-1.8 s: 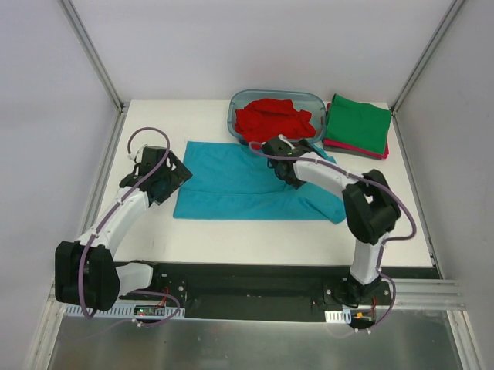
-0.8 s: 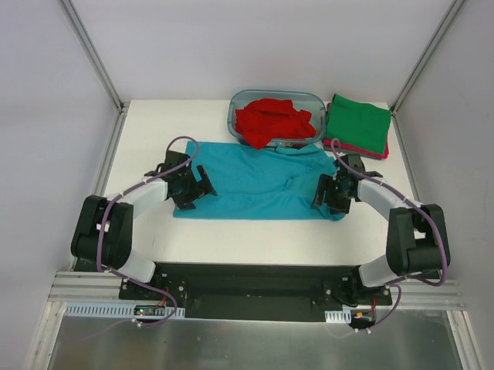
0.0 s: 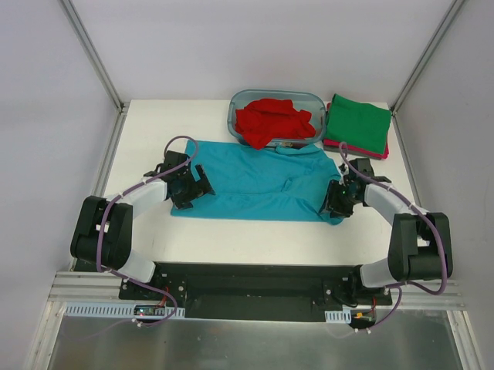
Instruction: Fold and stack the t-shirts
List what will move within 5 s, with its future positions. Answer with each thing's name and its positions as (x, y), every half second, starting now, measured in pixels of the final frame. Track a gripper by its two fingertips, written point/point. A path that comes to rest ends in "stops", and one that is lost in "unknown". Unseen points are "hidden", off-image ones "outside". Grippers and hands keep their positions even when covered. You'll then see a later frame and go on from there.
teal t-shirt: (258, 183) (257, 183) (257, 183) (256, 184) (254, 186) (255, 200) (257, 212) (256, 216) stops
robot's left gripper: (192, 205)/(213, 192) (189, 204)/(211, 192) (189, 204)/(211, 193) (187, 206)/(210, 195) (187, 207)/(209, 197) (183, 224)/(204, 211) (181, 241)/(200, 225) (173, 247)/(191, 228) (167, 189)/(189, 172) (164, 175)/(183, 162) (170, 181)/(183, 172)
robot's right gripper: (320, 212)/(328, 215) (328, 215)/(328, 215) (335, 206)/(336, 206) (322, 194)/(345, 199) (300, 205)/(322, 209) (306, 224)/(328, 230) (309, 237)/(332, 244) (312, 229)/(336, 235) (303, 173)/(326, 175) (290, 158)/(310, 158) (284, 160)/(301, 159)

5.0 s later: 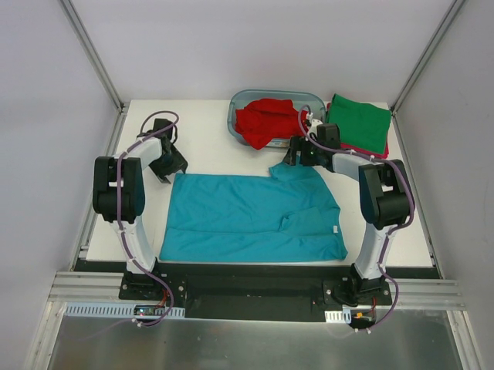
teal t-shirt: (256, 217) (254, 215) (254, 217) (253, 221) (252, 229) (252, 230) (252, 230) (251, 230) (249, 231) (244, 237) (243, 235)
robot's left gripper: (170, 181)/(183, 172) (178, 176)/(179, 175) (178, 181)/(179, 180) (175, 194)/(176, 194) (169, 204)/(170, 204) (167, 211)/(170, 210) (146, 224)/(165, 203) (179, 206)/(199, 191) (176, 214)/(198, 199) (173, 214)/(195, 200) (172, 214)/(194, 200)
robot's right gripper: (284, 160)/(301, 160) (292, 161)/(294, 161) (292, 162)/(292, 162) (297, 178)/(298, 178) (305, 200)/(305, 200) (305, 214)/(307, 214) (303, 238)/(321, 239) (290, 198)/(310, 200) (274, 230)/(292, 226) (285, 238)/(305, 231) (280, 242)/(302, 237)

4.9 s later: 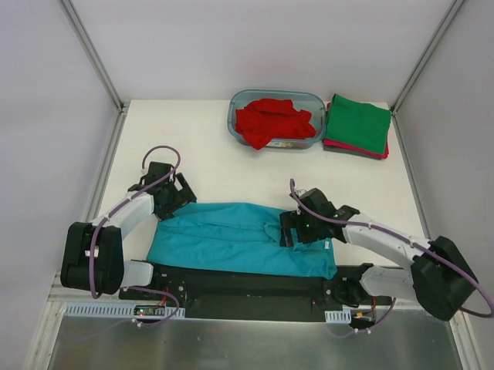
teal t-shirt: (242, 239) (249, 212) (249, 213) (249, 213) (249, 213) (249, 213) (249, 213) (249, 212) (234, 209) (200, 212) (192, 204)
robot's left gripper: (172, 214)/(194, 200) (176, 196)/(197, 182) (175, 198)/(197, 185) (177, 197)/(199, 185) (177, 197)/(199, 185) (177, 197)/(199, 184) (178, 197)/(199, 184) (178, 196)/(199, 184) (170, 206)/(190, 191) (146, 226)/(162, 204) (153, 221)/(167, 199)
robot's right gripper: (281, 244)/(303, 239) (286, 208)/(307, 206) (278, 210)/(299, 202) (275, 235)/(293, 223) (278, 235)/(300, 221) (261, 216)/(282, 204) (242, 226)/(262, 217) (268, 213)/(291, 213) (276, 206)/(298, 209) (232, 188)/(252, 184) (198, 168)/(216, 164)

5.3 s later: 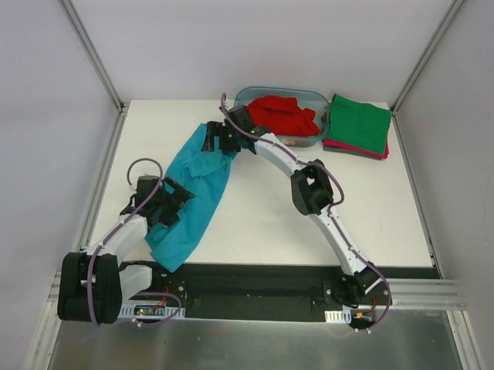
teal t-shirt: (193, 196) (203, 203) (203, 203) (203, 203) (205, 199) (211, 191) (213, 186) (213, 186) (212, 187) (212, 188) (215, 192)
robot's left gripper: (179, 215)/(193, 195) (191, 223)/(208, 204) (159, 202)/(178, 183) (185, 152)/(202, 136) (197, 151)/(212, 136) (184, 146)/(199, 130) (180, 149)/(196, 132) (186, 221)/(206, 208) (184, 249)/(202, 234) (192, 254)/(206, 244) (194, 258)/(195, 257)
robot's right gripper: (203, 151)/(221, 151) (202, 157)/(221, 153) (217, 183)/(238, 173) (202, 238)/(219, 221) (207, 234)/(224, 222) (225, 208)/(241, 201) (236, 215)/(254, 206) (245, 232)/(264, 226) (253, 238)/(256, 238) (252, 244)/(253, 244) (254, 245)/(254, 245)

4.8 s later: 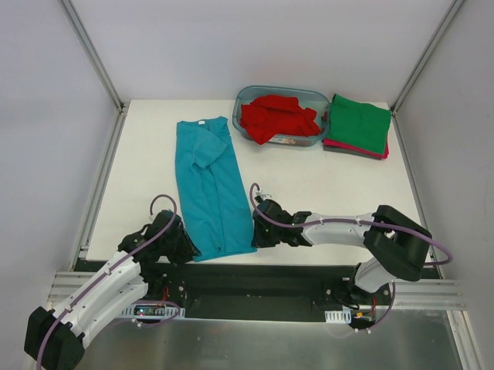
teal t-shirt: (213, 190) (218, 194) (217, 187) (215, 174) (215, 170) stops
robot's left gripper: (194, 257)/(199, 253) (197, 259)/(198, 258) (200, 234)/(200, 233) (185, 195)/(186, 194) (184, 178)/(185, 178) (187, 176)/(187, 175) (182, 179)/(186, 175) (167, 191)/(184, 174) (167, 210)/(183, 192) (166, 215)/(182, 196) (176, 222)/(189, 207)
robot's right gripper: (253, 244)/(253, 244) (258, 255)/(258, 255) (245, 230)/(245, 230) (241, 194)/(241, 194) (240, 173)/(240, 173) (241, 171)/(242, 171) (236, 170)/(243, 171) (226, 174)/(248, 170) (206, 195)/(226, 188) (204, 157)/(225, 152) (244, 176)/(268, 170)

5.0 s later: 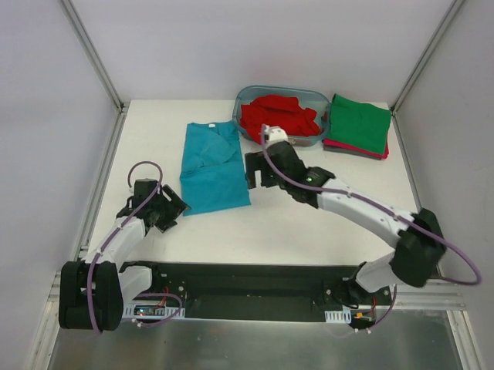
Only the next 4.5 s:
teal t-shirt: (215, 169) (215, 169) (214, 169) (214, 168) (214, 168) (216, 172) (223, 189) (230, 210) (229, 217) (231, 214)
robot's left gripper: (177, 221)/(189, 207) (182, 217)/(188, 211) (188, 210)/(189, 210) (189, 212)/(189, 212) (189, 213)/(189, 213) (189, 215)/(189, 214) (192, 226)/(192, 226) (185, 223)/(186, 223) (185, 209)/(186, 209) (195, 189)/(196, 189)
robot's right gripper: (247, 176)/(272, 170) (259, 190)/(284, 188) (252, 201)/(276, 200) (243, 203)/(260, 203) (245, 204)/(254, 204) (251, 204)/(251, 204) (255, 228)/(255, 228) (257, 253)/(257, 253) (265, 242)/(265, 242) (273, 215)/(273, 215)

